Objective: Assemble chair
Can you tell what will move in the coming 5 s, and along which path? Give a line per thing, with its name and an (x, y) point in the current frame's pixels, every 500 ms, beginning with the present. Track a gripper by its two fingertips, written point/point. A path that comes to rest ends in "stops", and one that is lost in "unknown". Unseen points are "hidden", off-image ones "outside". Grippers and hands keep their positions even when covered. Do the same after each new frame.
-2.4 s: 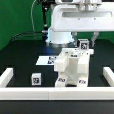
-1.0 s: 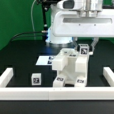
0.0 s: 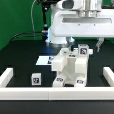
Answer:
white tagged cube nut: (83, 50) (83, 50) (83, 50) (83, 50) (85, 50) (87, 51) (88, 51) stops
white chair assembly: (71, 66) (71, 66) (71, 66) (72, 66) (74, 66) (76, 66) (77, 66) stops
gripper: (74, 51)/(93, 51) (74, 47)/(94, 47) (74, 49)/(92, 48) (78, 49)/(87, 48) (81, 49)/(89, 49) (84, 48)/(90, 50) (82, 48)/(90, 50) (76, 48)/(96, 49) (81, 49)/(100, 49) (81, 50)/(93, 49) (83, 49)/(92, 50)

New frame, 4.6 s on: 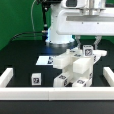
white tagged cube nut: (88, 51) (88, 51) (89, 51) (90, 52) (90, 52) (90, 52) (90, 52) (90, 51) (89, 51) (91, 52) (92, 52)
white chair assembly: (77, 66) (78, 66) (78, 66) (79, 66) (79, 66) (79, 66) (79, 66) (79, 66) (79, 66) (81, 65) (81, 65)
gripper: (82, 49)/(92, 50) (84, 49)/(93, 50) (87, 49)/(93, 51) (89, 49)/(92, 51) (84, 48)/(99, 51) (82, 49)/(102, 50) (82, 50)/(99, 50) (86, 50)/(95, 50) (87, 49)/(94, 51) (90, 49)/(95, 51) (86, 48)/(103, 51)

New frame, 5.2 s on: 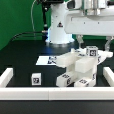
white chair assembly: (81, 65) (81, 65) (81, 65) (81, 65) (82, 66) (82, 66) (82, 66) (81, 66) (82, 66) (83, 66) (83, 66)
gripper: (85, 48)/(104, 51) (82, 50)/(103, 51) (88, 50)/(97, 51) (90, 50)/(96, 51) (92, 50)/(96, 52) (87, 49)/(104, 51) (83, 50)/(104, 51) (87, 51)/(99, 51) (89, 50)/(97, 51) (90, 50)/(96, 52) (88, 49)/(99, 52)

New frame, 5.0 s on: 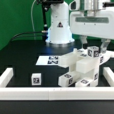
white tagged cube nut: (94, 52) (94, 52) (94, 52) (94, 52) (95, 53) (93, 52) (88, 53) (86, 53) (85, 54) stops
white chair assembly: (83, 66) (83, 66) (83, 66) (85, 66) (86, 66) (86, 65) (83, 66) (82, 66) (82, 67) stops
gripper: (88, 49)/(99, 52) (85, 50)/(105, 52) (87, 51)/(107, 51) (91, 51)/(103, 51) (93, 51)/(101, 52) (95, 51)/(101, 53) (90, 52)/(95, 53) (86, 52)/(90, 53) (83, 51)/(93, 54) (76, 50)/(95, 51) (75, 51)/(97, 50)

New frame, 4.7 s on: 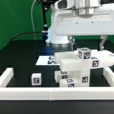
white tagged cube nut: (85, 54) (85, 54) (85, 54) (84, 54) (82, 54) (81, 54) stops
gripper: (77, 50)/(98, 51) (74, 52)/(95, 50) (74, 55)/(95, 54) (77, 56)/(90, 55) (78, 55)/(87, 57) (78, 55)/(87, 57) (73, 53)/(93, 56) (62, 39)/(83, 40) (58, 40)/(79, 40) (37, 43)/(58, 42) (26, 55)/(46, 55)

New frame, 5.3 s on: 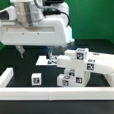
white tagged cube nut: (81, 54) (81, 54) (80, 54) (78, 54) stops
white tagged cube nut: (36, 79) (36, 79) (36, 79) (35, 79) (33, 78) (29, 70) (31, 65) (32, 67) stops
gripper: (26, 58)/(46, 58) (23, 67)/(42, 68) (25, 74)/(43, 76) (25, 76)/(42, 78) (29, 77)/(38, 78) (25, 66)/(31, 66) (26, 63)/(32, 63) (28, 64)/(34, 65) (26, 63)/(41, 64) (21, 63)/(36, 64) (23, 61)/(37, 63)

